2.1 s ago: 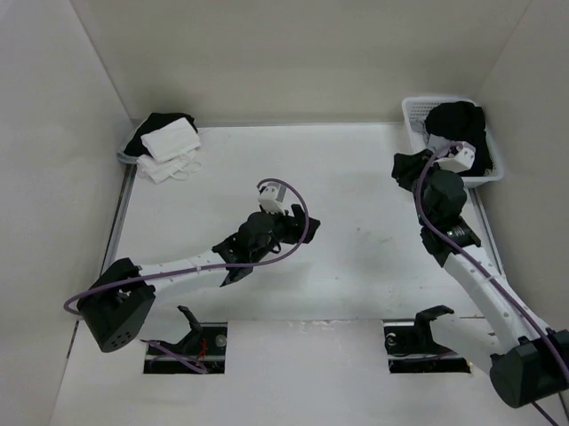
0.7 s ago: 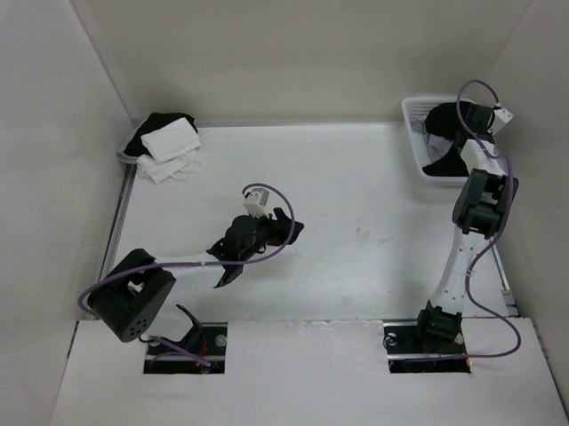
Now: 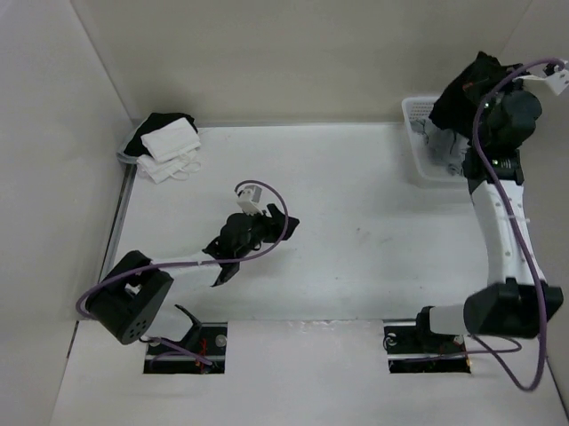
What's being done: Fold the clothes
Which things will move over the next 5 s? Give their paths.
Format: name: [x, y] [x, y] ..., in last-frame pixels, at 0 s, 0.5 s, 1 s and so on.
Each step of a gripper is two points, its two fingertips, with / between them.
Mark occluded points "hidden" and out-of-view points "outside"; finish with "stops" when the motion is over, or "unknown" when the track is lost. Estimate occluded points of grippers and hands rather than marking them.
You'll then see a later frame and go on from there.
black tank top: [463, 96] [360, 188] [311, 252] [311, 252] [309, 249] [304, 240] [299, 230] [317, 215] [324, 199] [315, 189] [315, 189]
robot's left gripper: [282, 219]/[297, 219] [233, 200]/[247, 194] [250, 238]/[263, 234] [262, 241]/[281, 241] [272, 230]/[275, 230] [263, 201]/[266, 200] [255, 204]/[257, 203] [238, 176]/[240, 176] [214, 207]/[216, 206] [242, 257]/[248, 251] [232, 227]/[244, 220]
robot's right gripper: [482, 58]/[482, 58] [344, 143]/[345, 143] [327, 241]/[327, 241] [357, 244]/[373, 252] [358, 232]/[358, 232] [356, 209]/[368, 216] [356, 251]/[357, 252] [366, 164]/[366, 164] [378, 128]/[378, 128] [311, 144]/[322, 146] [318, 210]/[326, 211]

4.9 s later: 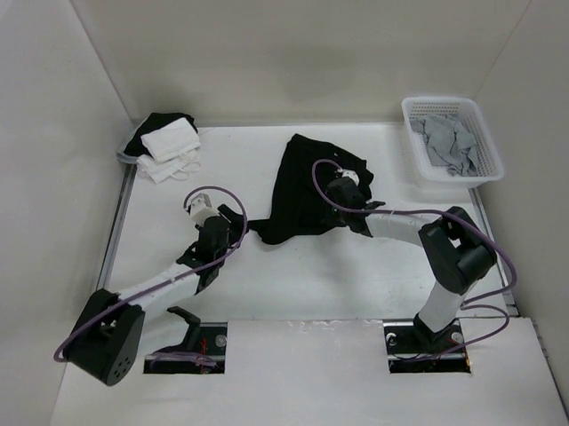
black tank top: [315, 189] [315, 189] [317, 189] [319, 185] [307, 188] [298, 222] [298, 222] [298, 222] [298, 216] [298, 196] [288, 204]
robot's left gripper: [230, 224]/[244, 216] [241, 222]/[254, 215] [256, 221]/[264, 217] [254, 179]/[256, 177] [239, 217]/[241, 215] [219, 250]/[229, 244] [220, 255]/[229, 249] [227, 252]/[233, 250] [229, 239]/[232, 238] [146, 154]/[148, 153] [153, 102]/[156, 100]
robot's right gripper: [320, 216]/[327, 217] [322, 215]/[324, 215] [330, 199]/[330, 199] [345, 158]/[345, 158] [348, 216]/[348, 216] [350, 268]/[350, 268] [347, 263]/[347, 263] [347, 261]/[347, 261] [348, 255]/[348, 255] [437, 165]/[437, 165] [387, 89]/[387, 89]

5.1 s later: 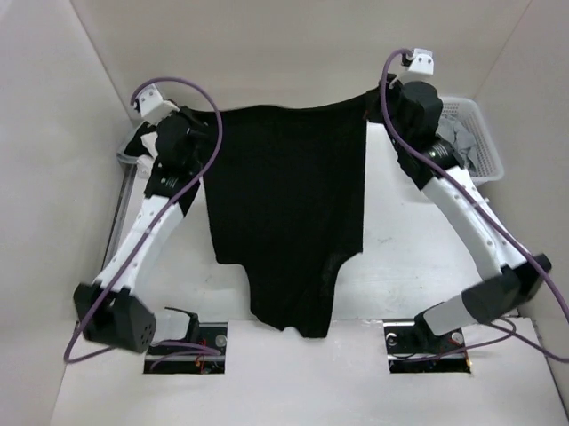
black tank top: [286, 206] [263, 68] [276, 161] [271, 213] [272, 206] [274, 181] [276, 167] stops
robot's left gripper: [182, 107]/[185, 105] [129, 37]/[131, 34] [169, 140]/[171, 138] [193, 239]/[195, 237] [186, 212]/[188, 210] [193, 142]/[194, 140] [196, 150]/[203, 143] [209, 192]/[217, 184] [211, 203]/[215, 196] stops
robot's right gripper: [367, 90]/[367, 90] [382, 3]/[382, 3] [367, 144]/[367, 144] [342, 277]/[342, 277] [343, 220]/[343, 220] [343, 132]/[343, 132] [329, 132]/[336, 137] [337, 187]/[341, 189] [341, 199]/[347, 202] [338, 197]/[345, 202] [337, 194]/[342, 197]

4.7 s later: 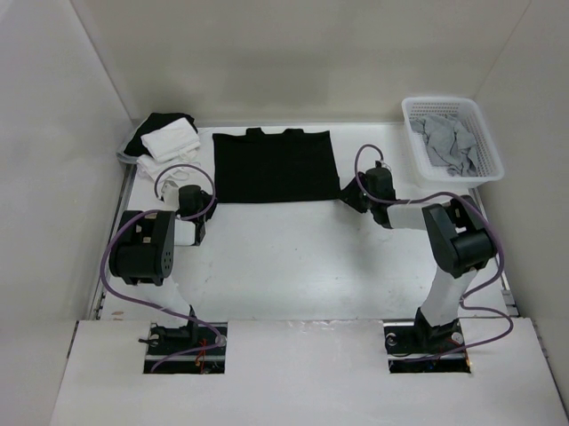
black tank top: [276, 167] [276, 167] [276, 183] [276, 239] [285, 249] [286, 217] [286, 213] [286, 225] [287, 230] stops
robot's left gripper: [212, 201]/[214, 196] [212, 200]/[213, 197] [194, 177]/[195, 176] [160, 192]/[161, 190] [208, 201]/[209, 199] [214, 171]/[216, 169] [208, 190]/[209, 189] [208, 232]/[209, 230] [204, 253]/[207, 248] [276, 239]/[282, 237] [260, 248]/[265, 245]
robot's right gripper: [338, 195]/[344, 199] [338, 195]/[338, 195] [347, 183]/[347, 183] [387, 207]/[387, 207] [357, 192]/[357, 192] [352, 160]/[352, 160] [360, 191]/[360, 191] [360, 234]/[360, 234] [362, 236]/[365, 238] [322, 223]/[322, 223] [322, 248]/[322, 248]

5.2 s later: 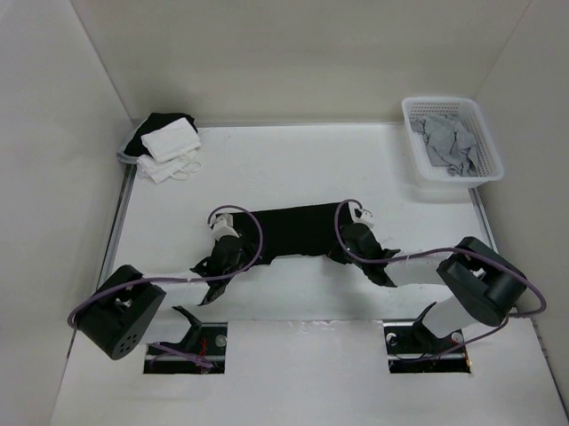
black tank top: [286, 232] [283, 238] [283, 238] [286, 238] [290, 238] [307, 241] [291, 237] [279, 235] stops
robot's left gripper: [260, 248]/[265, 245] [241, 239]/[246, 236] [243, 232]/[249, 229] [237, 225]/[243, 222] [236, 223]/[242, 220] [248, 229]/[254, 227] [243, 227]/[249, 224] [231, 221]/[237, 218] [244, 219]/[251, 215] [250, 225]/[257, 222] [239, 234]/[245, 230]
robot's right gripper: [322, 248]/[322, 248] [327, 235]/[333, 239] [346, 245]/[359, 252] [335, 243]/[339, 246] [338, 245]/[338, 245] [360, 242]/[360, 242] [312, 213]/[312, 213] [250, 218]/[259, 220] [280, 204]/[280, 204] [266, 213]/[266, 213] [270, 202]/[270, 202]

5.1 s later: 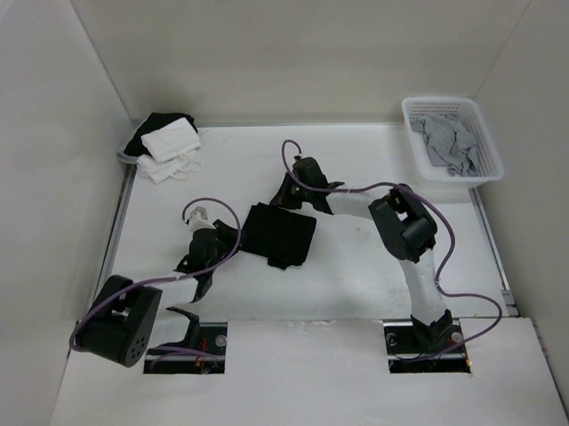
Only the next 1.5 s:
robot's left gripper: [239, 236]/[245, 231] [236, 227]/[243, 223] [212, 236]/[224, 227] [198, 243]/[211, 232]
robot's right gripper: [271, 204]/[271, 204] [291, 206]/[291, 206] [329, 209]/[342, 212] [349, 203]/[364, 210]

